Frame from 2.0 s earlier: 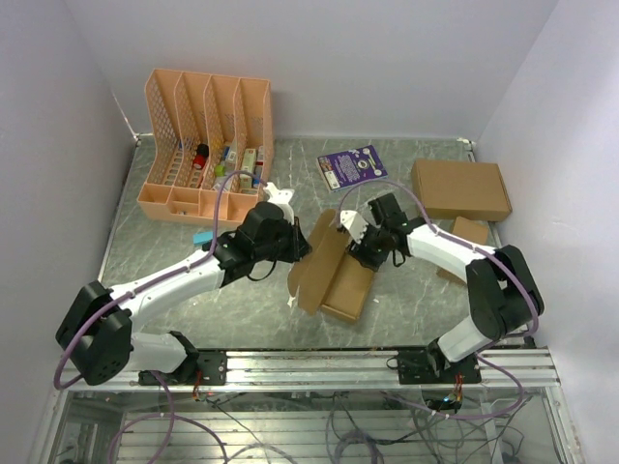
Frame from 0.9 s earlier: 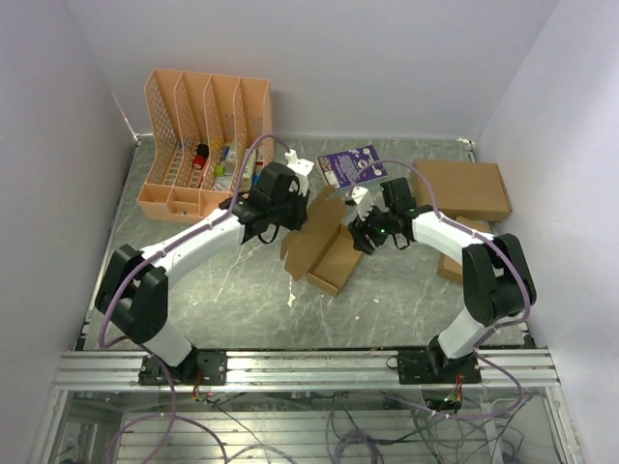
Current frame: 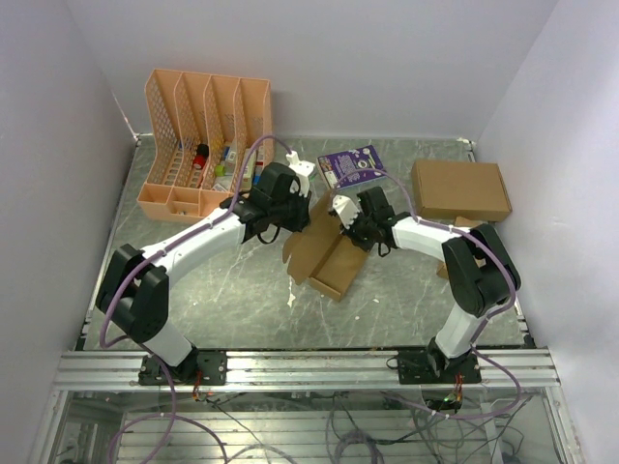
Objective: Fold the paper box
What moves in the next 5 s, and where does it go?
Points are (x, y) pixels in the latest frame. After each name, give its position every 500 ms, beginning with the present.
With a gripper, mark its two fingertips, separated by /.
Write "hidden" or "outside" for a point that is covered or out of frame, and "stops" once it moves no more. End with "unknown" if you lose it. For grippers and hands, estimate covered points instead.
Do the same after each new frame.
small blue block: hidden hidden hidden hidden (203, 238) (209, 243) (215, 247) (219, 249) (220, 250) (220, 251) (232, 240)
robot's left gripper: (309, 222)/(309, 222) (309, 222)/(309, 222) (293, 207)/(314, 215) (221, 221)/(249, 215) (195, 236)/(196, 236) (195, 232)/(195, 232) (220, 261)/(221, 261) (198, 244)/(218, 229) (205, 259)/(222, 242) (214, 252)/(219, 247) (218, 246)/(225, 242)
robot's right gripper: (355, 243)/(355, 241) (350, 248)/(358, 236) (355, 226)/(367, 206) (352, 234)/(359, 209) (368, 230)/(376, 209) (375, 226)/(385, 207) (379, 224)/(390, 206) (382, 228)/(392, 209) stops

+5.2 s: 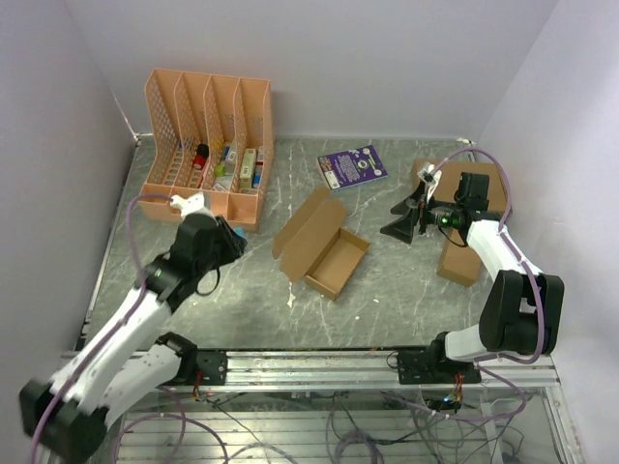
small blue block: (238, 234) (296, 244) (337, 250) (337, 268) stops
robot's left gripper: (235, 243)/(243, 240) (305, 255)/(312, 258) (333, 261)/(341, 263) (333, 267)/(341, 269) (332, 267)/(339, 270) (329, 265)/(342, 269) (321, 239)/(337, 243) (250, 231)/(270, 228) (261, 244)/(276, 239) (268, 236)/(278, 233) (270, 226)/(281, 224)
robot's right gripper: (381, 229)/(390, 210) (381, 228)/(391, 209) (382, 226)/(395, 208) (384, 224)/(398, 206) (386, 222)/(399, 205) (386, 224)/(399, 207) (382, 242)/(391, 215) (364, 240)/(368, 210) (343, 208)/(347, 190) (336, 214)/(337, 203) (341, 215)/(342, 213)

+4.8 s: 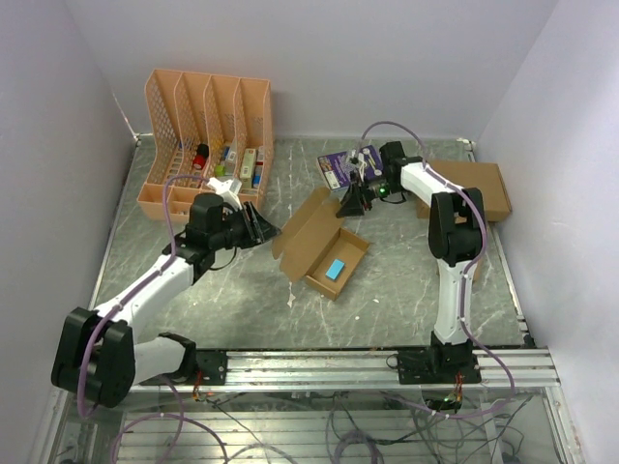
brown paper box with flapped lid: (321, 245) (325, 237) (328, 232) (328, 231) (328, 231) (328, 231) (326, 231) (325, 232) (325, 233) (325, 233) (325, 227)
small blue block: (335, 270) (333, 266) (325, 263) (321, 262) (320, 262) (319, 262) (316, 262) (314, 263) (310, 262) stops
robot's left gripper: (271, 233)/(279, 231) (259, 216)/(273, 214) (259, 235)/(278, 231) (274, 233)/(289, 230) (279, 226)/(288, 223) (286, 223)/(288, 222) stops
robot's right gripper: (336, 216)/(336, 211) (354, 210)/(354, 209) (366, 218)/(367, 217) (367, 216)/(368, 216) (367, 217)/(367, 217) (367, 218)/(367, 218) (365, 220)/(369, 215) (362, 215)/(366, 209) (364, 212)/(370, 201) (361, 213)/(364, 206) (363, 212)/(363, 212)

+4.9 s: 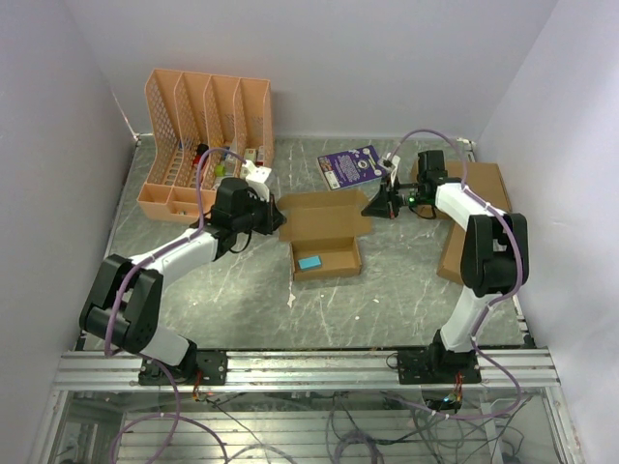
brown paper box with flapped lid: (325, 233) (327, 211) (335, 208) (342, 215) (343, 223) (345, 227) (349, 233) (350, 240) (350, 242) (350, 245) (350, 248)
small blue block: (309, 262) (313, 247) (319, 238) (326, 244) (325, 250) (327, 254) (332, 259) (335, 263) hidden hidden hidden
robot's left gripper: (286, 221)/(286, 221) (290, 203)/(290, 203) (305, 195)/(305, 195) (308, 204)/(308, 204) (310, 210)/(310, 210) (312, 216)/(312, 216) (314, 224)/(314, 224) (318, 231)/(318, 231) (318, 235)/(318, 235) (319, 238)/(319, 238) (319, 250)/(319, 250)
robot's right gripper: (362, 213)/(362, 212) (364, 193)/(365, 192) (370, 192)/(371, 192) (375, 198)/(376, 198) (374, 206)/(376, 206) (376, 209)/(377, 209) (376, 214)/(378, 214) (377, 219)/(379, 219) (378, 223)/(379, 223) (377, 225)/(378, 225) (376, 231)/(377, 231)

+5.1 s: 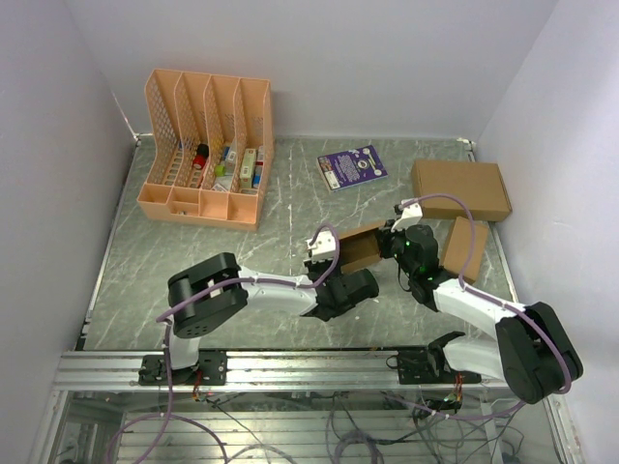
robot's left gripper: (319, 251)/(320, 250) (320, 257)/(330, 255) (318, 262)/(332, 259) (324, 276)/(345, 274) (344, 259)/(364, 265) (331, 219)/(342, 221) (338, 234)/(346, 236) (338, 237)/(345, 238) (338, 239)/(345, 241) (336, 247)/(343, 249) (335, 253)/(341, 254)
robot's right gripper: (376, 232)/(377, 231) (376, 233)/(377, 232) (375, 235)/(376, 235) (375, 235)/(376, 235) (375, 236)/(376, 235) (374, 236)/(375, 236) (371, 240)/(375, 239) (373, 242)/(389, 238) (379, 239)/(391, 232) (361, 241)/(363, 239) (360, 259)/(361, 258)

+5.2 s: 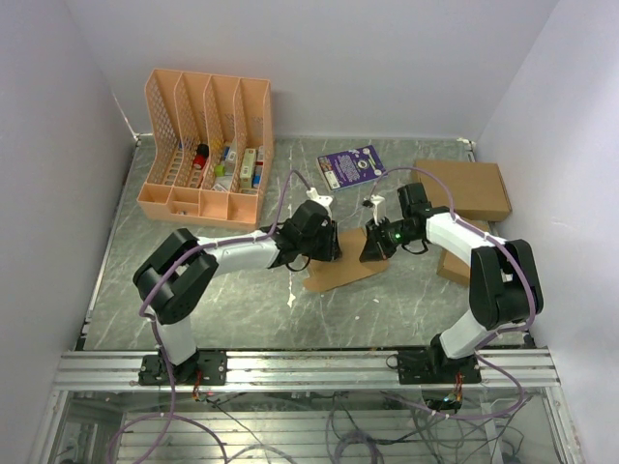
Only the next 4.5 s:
robot's left gripper: (335, 254)/(341, 255) (335, 251)/(342, 252) (324, 262)/(331, 263) (309, 255)/(316, 255) (285, 264)/(303, 263) (288, 262)/(307, 259) (286, 265)/(306, 263) (290, 267)/(310, 262) (297, 270)/(315, 264) (297, 275)/(313, 266)
robot's right gripper: (360, 259)/(361, 258) (361, 254)/(362, 253) (361, 254)/(362, 253) (368, 241)/(370, 239) (366, 250)/(367, 249) (367, 243)/(368, 242) (371, 241)/(376, 235) (365, 242)/(370, 239) (370, 242)/(372, 242) (371, 243)/(372, 243)

